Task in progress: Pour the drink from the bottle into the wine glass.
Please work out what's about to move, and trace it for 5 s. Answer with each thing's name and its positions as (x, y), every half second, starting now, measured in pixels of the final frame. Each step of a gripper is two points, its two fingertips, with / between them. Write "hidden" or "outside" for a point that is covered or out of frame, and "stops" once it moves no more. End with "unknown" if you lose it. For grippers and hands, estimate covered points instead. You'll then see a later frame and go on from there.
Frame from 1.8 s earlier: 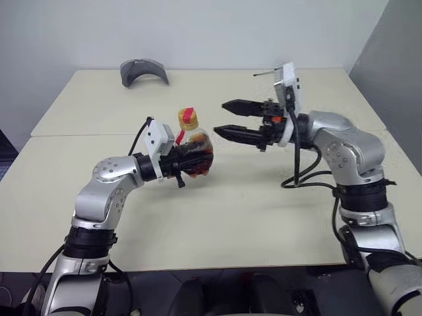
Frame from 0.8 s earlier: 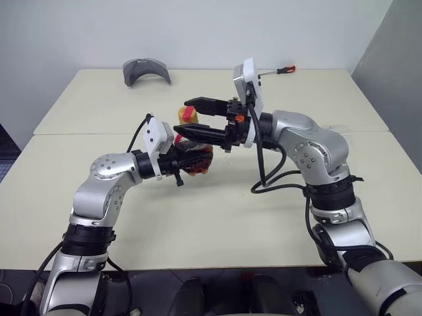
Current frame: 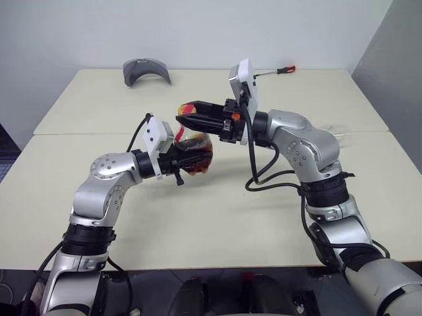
plastic drink bottle: (194, 146) (197, 152) (197, 177) (195, 184) (195, 179) (196, 175) (180, 162) (160, 157) (140, 151) (132, 149) (132, 149)
yellow bottle cap with red stripe: (188, 114) (189, 121) (210, 115) (248, 132) (272, 149) (296, 166) (305, 173) stops
left gripper: (202, 139)/(212, 153) (206, 148)/(218, 163) (206, 172)/(218, 186) (204, 177)/(216, 192) (204, 173)/(216, 187) (205, 168)/(216, 182) (187, 156)/(199, 168) (164, 151)/(180, 162) (140, 147)/(162, 156) (146, 158)/(171, 168) (176, 168)/(200, 185)
right gripper: (185, 104)/(175, 118) (182, 112)/(179, 127) (202, 107)/(201, 124) (243, 123)/(238, 139) (275, 138)/(261, 150) (307, 152)/(284, 161) (286, 150)/(263, 167) (260, 145)/(238, 164) (234, 141)/(213, 160) (246, 143)/(224, 157) (279, 140)/(264, 147)

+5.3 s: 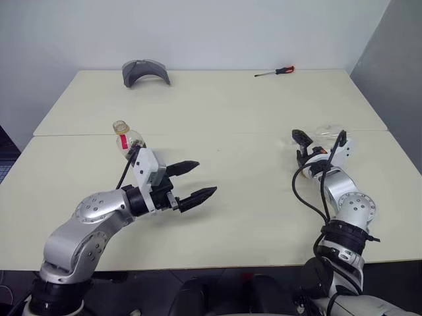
clear wine glass: (320, 138) (320, 138) (315, 133) (279, 115) (228, 108) (222, 126) (221, 132) (226, 134) stops
left gripper: (200, 163)/(217, 188) (198, 159)/(215, 182) (199, 161)/(215, 185) (178, 173)/(199, 193) (143, 194)/(172, 207) (138, 191)/(170, 204) (142, 183)/(173, 197) (144, 179)/(175, 193) (139, 173)/(170, 186) (121, 164)/(154, 172) (109, 157)/(142, 161)
right gripper: (297, 130)/(292, 134) (305, 127)/(299, 130) (302, 120)/(295, 125) (271, 120)/(262, 124) (225, 126)/(217, 127) (224, 141)/(216, 142) (224, 146)/(213, 148) (233, 146)/(219, 152) (245, 144)/(233, 153) (250, 148)/(238, 161) (254, 151)/(243, 167)

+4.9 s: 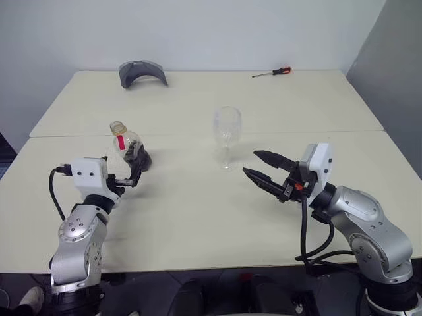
plastic drink bottle: (132, 149) (133, 148) (134, 146) (137, 143) (148, 133) (191, 88) (193, 86) (196, 96) (194, 92) (194, 86) (195, 87)
left gripper: (106, 157)/(141, 162) (116, 149)/(148, 154) (125, 139)/(156, 144) (129, 134)/(156, 140) (140, 124)/(161, 130) (187, 84)/(204, 93) (186, 79)/(199, 95) (188, 81)/(193, 105) (189, 77)/(188, 100) (191, 72)/(186, 94) (193, 72)/(187, 95)
right gripper: (253, 152)/(242, 168) (255, 154)/(242, 176) (256, 158)/(240, 187) (257, 156)/(240, 186) (262, 146)/(244, 175) (279, 107)/(258, 130) (262, 105)/(242, 126) (252, 108)/(233, 129) stops

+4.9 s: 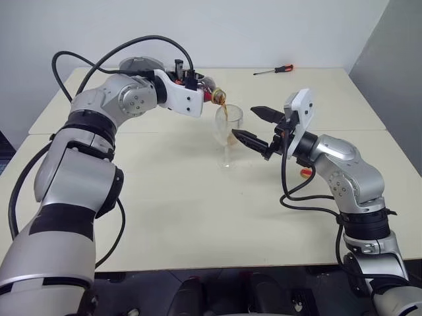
plastic drink bottle: (195, 88) (194, 83) (194, 82) (193, 80) (193, 81) (193, 81) (195, 77) (197, 68) (163, 54) (120, 108) (123, 129)
left gripper: (193, 73)/(187, 95) (193, 68)/(186, 91) (192, 67)/(185, 90) (191, 66)/(183, 88) (192, 66)/(183, 88) (193, 66)/(183, 88) (191, 62)/(185, 85) (186, 54)/(189, 78) (156, 50)/(173, 60) (111, 105)/(131, 106) (115, 123)/(135, 123)
right gripper: (251, 109)/(231, 130) (251, 109)/(232, 130) (251, 108)/(232, 129) (251, 107)/(232, 128) (251, 107)/(232, 129) (251, 107)/(233, 129) (251, 107)/(233, 129) (251, 107)/(233, 129) (249, 130)/(234, 157) (252, 163)/(238, 193) (251, 158)/(233, 184)

